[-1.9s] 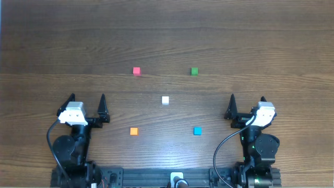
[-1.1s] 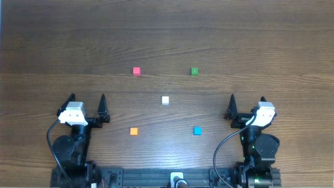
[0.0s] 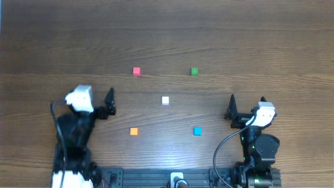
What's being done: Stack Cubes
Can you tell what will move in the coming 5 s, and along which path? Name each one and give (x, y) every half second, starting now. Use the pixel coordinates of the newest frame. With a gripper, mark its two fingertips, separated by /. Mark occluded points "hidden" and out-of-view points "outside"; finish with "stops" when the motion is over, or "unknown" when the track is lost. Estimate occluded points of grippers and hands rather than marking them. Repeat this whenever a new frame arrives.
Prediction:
robot's left gripper: (85, 87)/(111, 89) (116, 56)/(140, 57) (130, 70)/(151, 70) (128, 73)/(147, 73) (132, 73)/(143, 73) (133, 76)/(138, 75) (158, 90)/(164, 90) (164, 97)/(170, 97) (163, 99)/(169, 98) stops

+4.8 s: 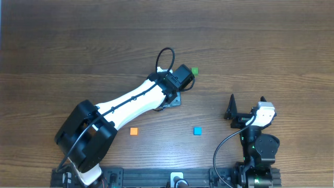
robot's left gripper: (163, 100)/(168, 100) (163, 99)/(168, 99) (163, 99)/(168, 99) (163, 99)/(168, 98) (161, 99)/(170, 98) (153, 93)/(177, 90) (126, 121)/(150, 120) (126, 129)/(147, 128) (130, 132)/(144, 131) (130, 134)/(140, 133) (131, 133)/(138, 132)

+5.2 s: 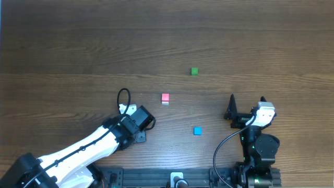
robot's left gripper: (132, 133)/(137, 132) (143, 110)/(149, 110) (163, 93)/(169, 93) (163, 95)/(169, 96) (163, 96)/(169, 96) (163, 97)/(169, 98) (157, 97)/(174, 98) (153, 86)/(177, 85) (107, 32)/(134, 22) (70, 78)/(98, 76) (77, 90)/(104, 91)

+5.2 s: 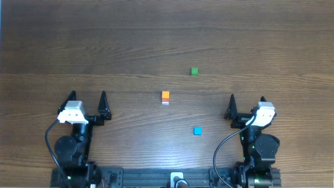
robot's right gripper: (233, 95)/(261, 97) (233, 95)/(261, 97) (233, 95)/(261, 97) (232, 93)/(260, 94) (228, 71)/(259, 66) (189, 61)/(213, 58) (178, 65)/(202, 65) (181, 71)/(204, 71) (187, 71)/(206, 71) (188, 72)/(203, 72) (190, 73)/(196, 72)

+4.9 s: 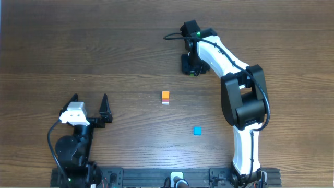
robot's right gripper: (190, 73)/(197, 72) (193, 72)/(194, 72) (182, 73)/(184, 73) (161, 85)/(164, 85) (164, 92)/(167, 91) (163, 94)/(165, 94) (163, 95)/(166, 95) (163, 95)/(166, 95) (163, 95)/(166, 95) stops

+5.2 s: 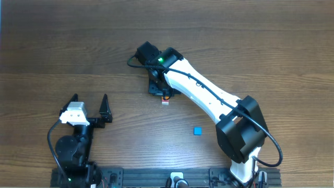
robot's right gripper: (164, 92)/(167, 92) (164, 92)/(167, 92) (164, 92)/(167, 92) (165, 93)/(168, 93) (164, 93)/(169, 93) (163, 93)/(169, 93) (163, 93)/(169, 93) (158, 92)/(173, 93) (158, 96)/(186, 94) (183, 129)/(209, 128) (188, 130)/(212, 131)

